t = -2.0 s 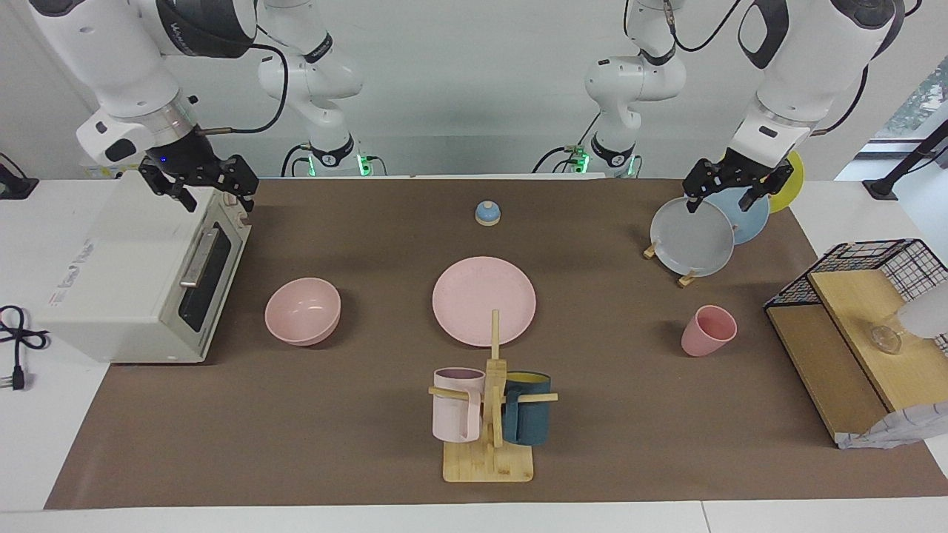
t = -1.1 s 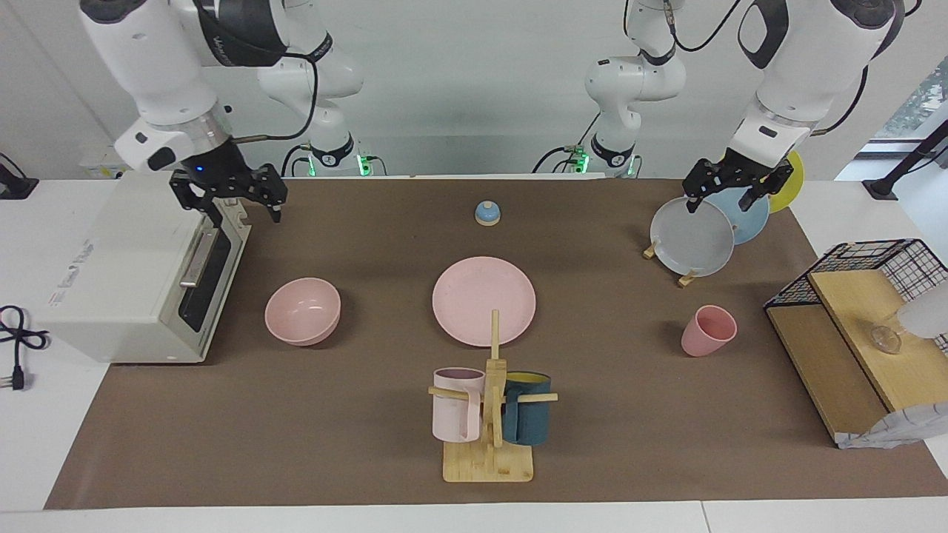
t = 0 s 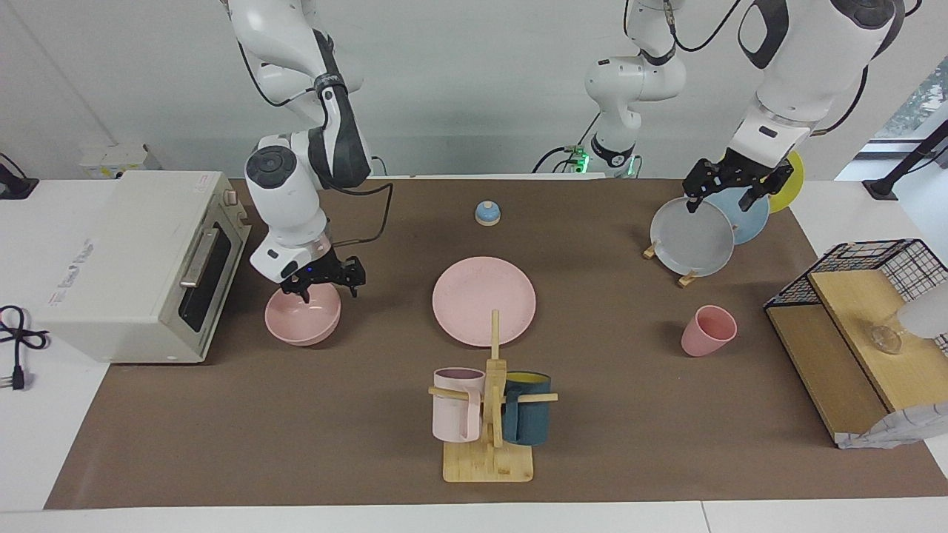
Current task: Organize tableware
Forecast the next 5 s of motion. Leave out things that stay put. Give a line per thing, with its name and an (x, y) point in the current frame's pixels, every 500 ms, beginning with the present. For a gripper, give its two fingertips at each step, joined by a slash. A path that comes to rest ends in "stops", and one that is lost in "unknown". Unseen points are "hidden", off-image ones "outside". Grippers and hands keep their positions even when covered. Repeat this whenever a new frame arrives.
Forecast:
pink bowl: (302, 311) (302, 311) (304, 312) (382, 279) (451, 275) (480, 291) stops
pink cup without handle: (708, 330) (708, 330) (708, 330) (708, 330) (708, 330) (708, 330) (708, 330) (707, 330) (696, 315) (678, 282) (629, 260)
robot's left gripper: (693, 210)/(742, 208) (693, 210)/(742, 208) (693, 210)/(742, 208) (694, 215)/(742, 213) (680, 282)/(725, 280) (680, 319)/(722, 315) (672, 328)/(711, 324) (685, 331)/(692, 330) (698, 326)/(700, 326) (676, 280)/(678, 279) (576, 249)/(578, 248)
robot's right gripper: (316, 307)/(357, 302) (327, 312)/(351, 308) (336, 309)/(339, 308) (409, 278)/(411, 278) (506, 280)/(509, 280) (513, 295)/(515, 295) (510, 290)/(514, 289) (486, 281)/(526, 279) (323, 246)/(376, 248) (255, 233)/(305, 236) (212, 231)/(264, 230)

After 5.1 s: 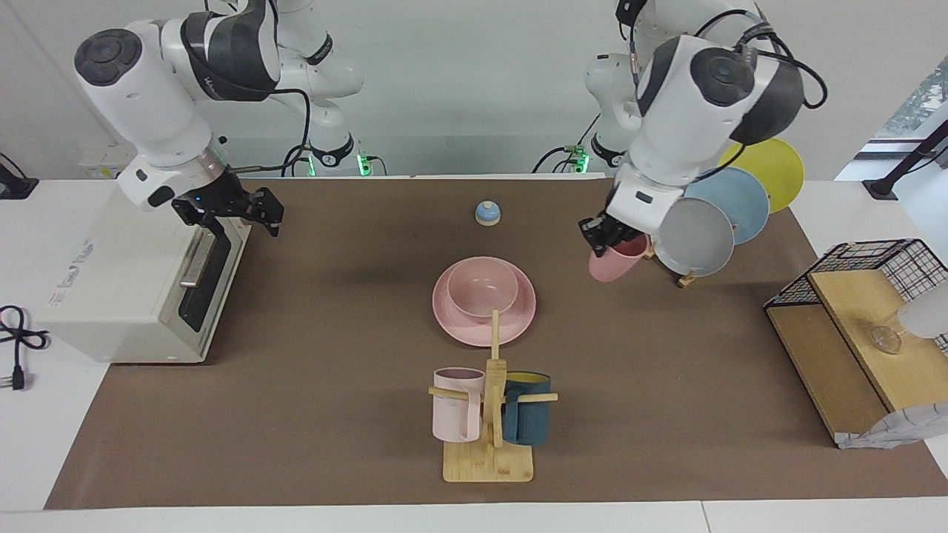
pink cup without handle: (618, 256) (503, 257) (493, 274) (488, 283) stops
robot's left gripper: (553, 244)/(555, 243) (480, 262)/(483, 261) (474, 286)/(476, 285) (469, 291)/(471, 290) (466, 293)/(468, 292) (460, 297)/(479, 290) (469, 289)/(509, 275) (578, 259)/(623, 247) (675, 252)/(722, 249) (698, 231)/(746, 228) (683, 195)/(730, 192)
robot's right gripper: (204, 227)/(256, 226) (196, 221)/(250, 219) (193, 220)/(247, 218) (188, 219)/(241, 216) (189, 219)/(242, 216) (191, 216)/(245, 214) stops

